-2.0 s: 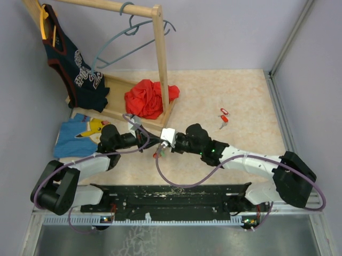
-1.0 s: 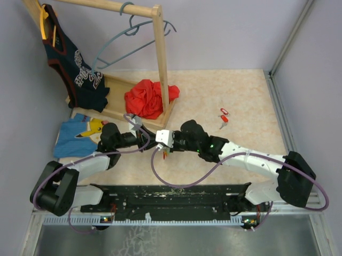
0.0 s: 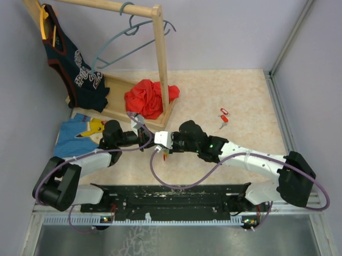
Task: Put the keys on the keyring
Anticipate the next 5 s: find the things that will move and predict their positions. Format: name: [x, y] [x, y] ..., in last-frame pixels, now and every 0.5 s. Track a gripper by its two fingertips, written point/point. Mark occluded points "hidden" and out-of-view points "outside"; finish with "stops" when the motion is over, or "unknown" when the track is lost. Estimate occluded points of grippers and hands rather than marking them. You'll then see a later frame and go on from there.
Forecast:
robot's left gripper: [164, 141]/[164, 141] [163, 142]/[163, 142] [163, 140]/[163, 140] [161, 136]/[161, 136] [162, 136]/[162, 136] [164, 137]/[164, 137] [168, 132]/[170, 134] [159, 141]/[161, 142] [160, 142]/[161, 141] [161, 140]/[162, 139] [162, 139]/[162, 139]
robot's right gripper: [167, 141]/[167, 141] [165, 146]/[165, 145] [169, 151]/[171, 142] [162, 147]/[170, 137] [161, 145]/[167, 138] [163, 144]/[164, 143] [165, 145]/[166, 144] stops

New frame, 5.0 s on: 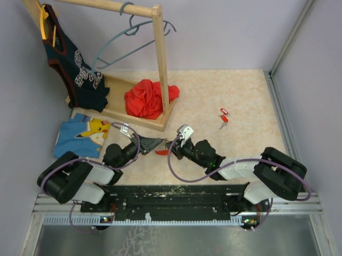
metal keyring with red handle: [162, 147] [167, 147] [169, 147] [169, 148] [169, 147] [167, 144] [164, 140] stops
robot's left gripper: [162, 139]/[162, 139] [162, 140]/[162, 140] [166, 142]/[166, 142] [163, 143]/[163, 143] [163, 146]/[163, 146] [157, 144]/[159, 145] [158, 143]/[160, 142] [158, 138]/[158, 136] stops
robot's right gripper: [166, 143]/[167, 143] [168, 144]/[168, 143] [173, 146]/[173, 145] [171, 145]/[172, 144] [172, 145]/[172, 144] [171, 142]/[172, 141] [167, 137]/[168, 136] [164, 137]/[165, 136] stops

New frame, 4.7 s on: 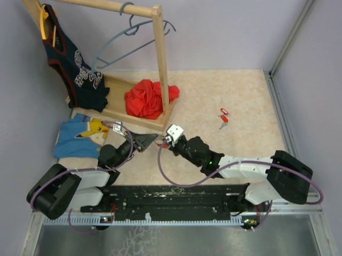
metal keyring with red handle: [162, 141] [165, 142] [166, 144] [165, 146] [164, 146] [162, 147] [160, 149] [161, 149] [167, 155] stops
key with green tag: hidden hidden hidden hidden hidden hidden [166, 156] [165, 159] [173, 155] stops
robot's left gripper: [157, 134]/[157, 134] [159, 137]/[159, 137] [159, 140]/[159, 140] [158, 144]/[158, 144] [160, 148]/[160, 148] [159, 150]/[159, 150] [162, 146]/[162, 146] [163, 145]/[163, 145] [165, 146]/[165, 146] stops
robot's right gripper: [164, 138]/[165, 137] [166, 141]/[166, 140] [168, 142]/[169, 141] [167, 144]/[168, 143] [168, 146]/[169, 143] [170, 147]/[172, 139] [170, 151]/[172, 143] [170, 145]/[171, 140] [168, 144]/[169, 140] [167, 148]/[167, 145] [166, 148]/[166, 147]

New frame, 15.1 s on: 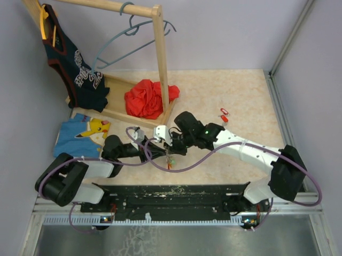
metal keyring with red handle: [168, 159] [167, 159] [167, 159] [166, 157] [163, 155] [160, 153] [162, 153] stops
key with green tag: [173, 161] [172, 163] [171, 162] [171, 159] [168, 156] [164, 152] [166, 151] stops
key with red tag: [224, 121] [224, 121] [224, 121] [224, 121] [224, 121] hidden [224, 121] [223, 122] [211, 127] [192, 139] [185, 149]
robot's left gripper: [166, 152]/[166, 153] [166, 152]/[166, 153] [166, 153]/[166, 153] [165, 149]/[165, 149] [160, 148]/[160, 148] stops
robot's right gripper: [168, 153]/[168, 152] [168, 153]/[168, 153] [169, 153]/[169, 152] [170, 149]/[170, 144] [192, 127]/[197, 122] [222, 123]/[228, 122] [225, 122]/[230, 123] [225, 122]/[227, 122] [216, 122]/[216, 122] [191, 137]/[192, 137] [188, 146]/[188, 146]

